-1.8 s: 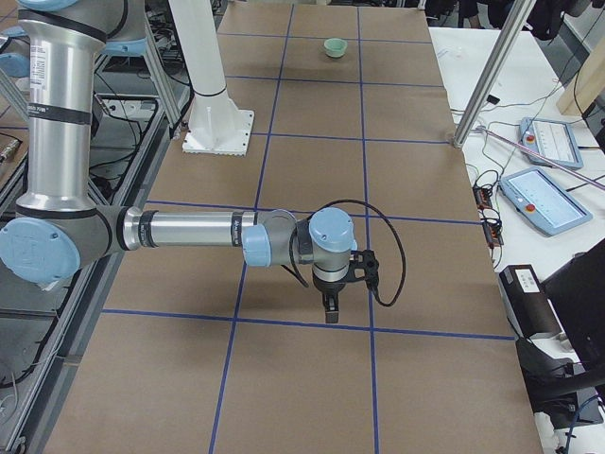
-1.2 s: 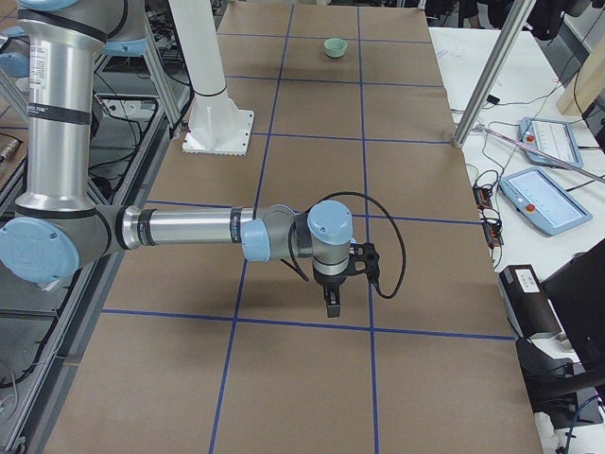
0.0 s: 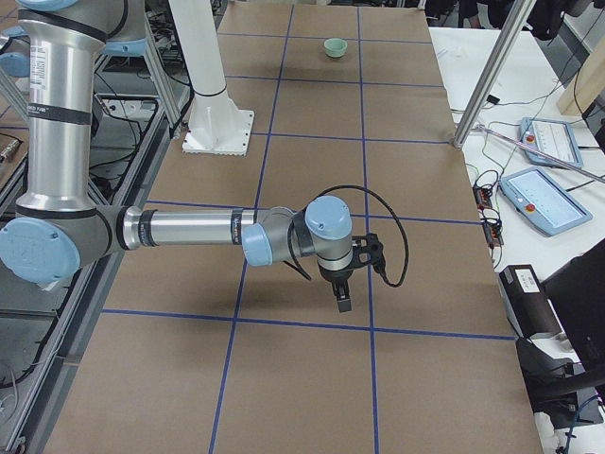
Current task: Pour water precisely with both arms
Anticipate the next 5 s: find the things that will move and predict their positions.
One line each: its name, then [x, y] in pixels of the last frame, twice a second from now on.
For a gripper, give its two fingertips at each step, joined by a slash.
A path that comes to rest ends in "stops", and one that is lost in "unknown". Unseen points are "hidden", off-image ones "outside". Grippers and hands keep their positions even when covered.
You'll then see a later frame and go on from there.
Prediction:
pale green bowl: [335, 47] [335, 47] [335, 47] [335, 47] [335, 47] [335, 47] [340, 58] [347, 71] [349, 91] [342, 122] [338, 132]
robot's left gripper: outside [347, 2]/[339, 8] [344, 19]/[339, 24] [342, 34]/[339, 40] [339, 41]/[337, 46] [338, 45]/[338, 45] [343, 46]/[343, 46] [353, 57]/[353, 57] [353, 87]/[353, 87] [344, 120]/[344, 120] [342, 127]/[342, 127]

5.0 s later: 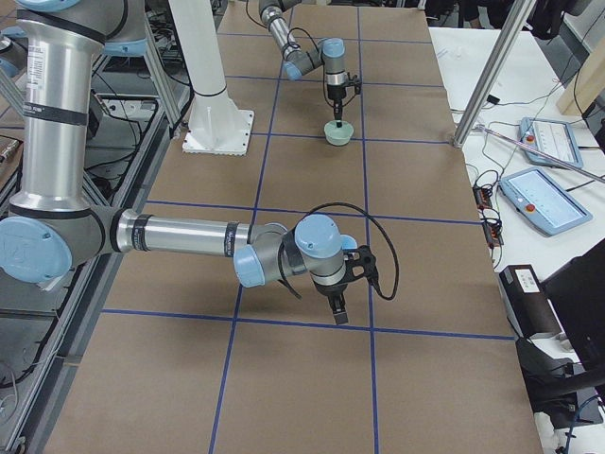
robot's left gripper: [342, 127]/[342, 127] [342, 120]/[341, 126] [341, 89]/[338, 97] [349, 41]/[342, 48] [357, 7]/[348, 14] outside outside stops
robot's right gripper: [335, 285]/[343, 316] [335, 284]/[343, 316] [337, 274]/[346, 306] [343, 235]/[348, 265] [342, 203]/[342, 229] [337, 205]/[332, 228] [334, 215]/[325, 235] [339, 228]/[328, 248] [349, 235]/[337, 255] [352, 247]/[340, 267] [352, 250]/[342, 267]

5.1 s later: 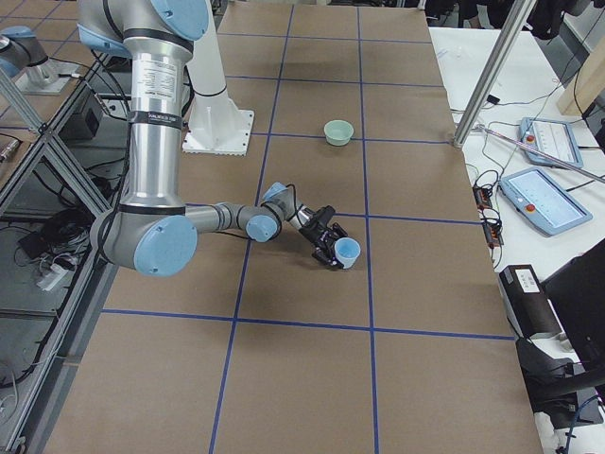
light blue cup: [346, 253] [355, 240] [362, 226] [354, 188] [346, 150] [338, 134] [330, 133] [323, 132] [323, 129] [323, 126] [324, 124]
robot's right gripper: [353, 251]/[343, 267] [360, 247]/[353, 261] [369, 225]/[363, 239] [366, 183]/[363, 197] [346, 146]/[350, 157] [328, 133]/[338, 142] [320, 131]/[331, 139] [319, 131]/[330, 139] [319, 126]/[329, 134] stops

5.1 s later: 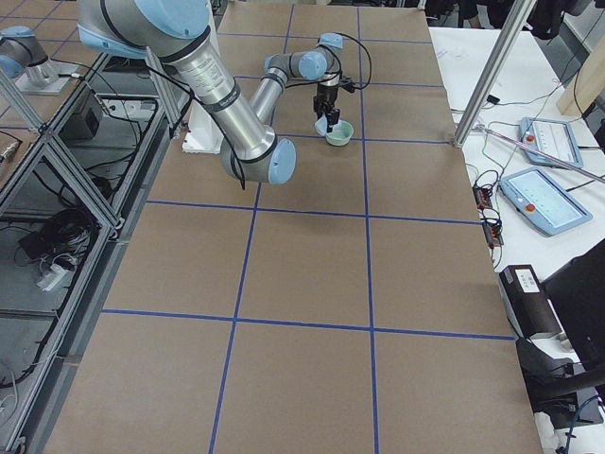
light blue cup: [324, 124] [324, 121] [324, 118] [324, 115] [324, 112] [325, 111] [328, 111] [336, 112] [345, 113] [348, 135] [350, 164]
robot's right gripper: [320, 125]/[329, 132] [321, 122]/[329, 128] [317, 118]/[325, 124] [317, 117]/[325, 122] [316, 114]/[324, 118] [316, 115]/[325, 118] [320, 113]/[329, 117] [335, 110]/[344, 116] [340, 110]/[349, 118] [346, 128]/[355, 137] [348, 156]/[355, 168]

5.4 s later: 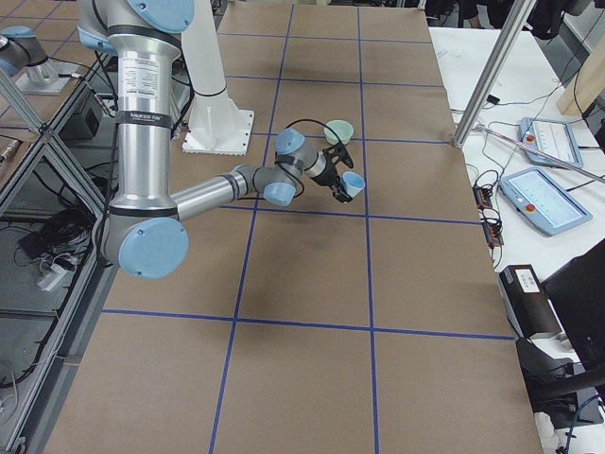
light blue cup: [352, 185] [354, 218] [355, 241] [352, 246] [349, 251] [349, 252] [349, 252] [349, 252] [349, 252] [349, 252] hidden
robot's left gripper: outside outside outside outside outside outside outside outside outside outside [360, 6]/[360, 12]
robot's right gripper: [345, 184]/[351, 197] [351, 214]/[356, 229] [354, 241]/[358, 257] [353, 247]/[357, 264] [352, 242]/[357, 264] [355, 233]/[360, 255] [357, 228]/[364, 250] [367, 228]/[376, 252] [378, 231]/[388, 258] [379, 252]/[388, 280] [375, 273]/[386, 302]

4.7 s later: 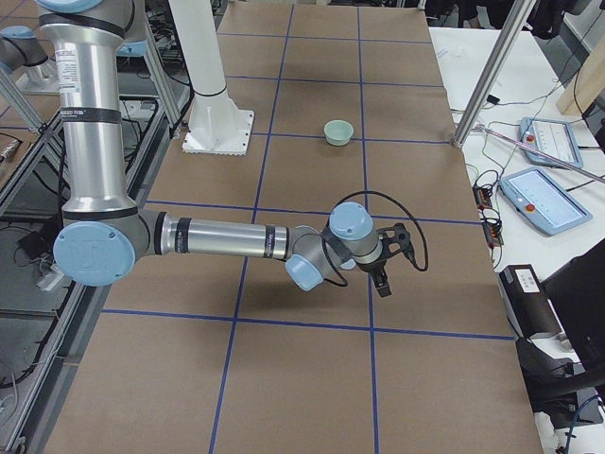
pale green bowl: [338, 132] [338, 132] [338, 132] [338, 132] [338, 132] [338, 132] [338, 132] [338, 132] [338, 128] [339, 102] [339, 68]
robot's left gripper: outside [361, 16]/[362, 23] [354, 48]/[356, 56] [349, 71]/[350, 80] [341, 95]/[339, 103] [337, 108]/[337, 118] [338, 116]/[341, 126] [338, 123]/[339, 127] [339, 123]/[339, 123] [342, 95]/[342, 95] [345, 57]/[345, 57]
robot's right gripper: [378, 260]/[388, 289] [371, 280]/[383, 310] [362, 293]/[372, 324] [357, 302]/[368, 335] [351, 307]/[361, 340] [347, 310]/[357, 344] stops

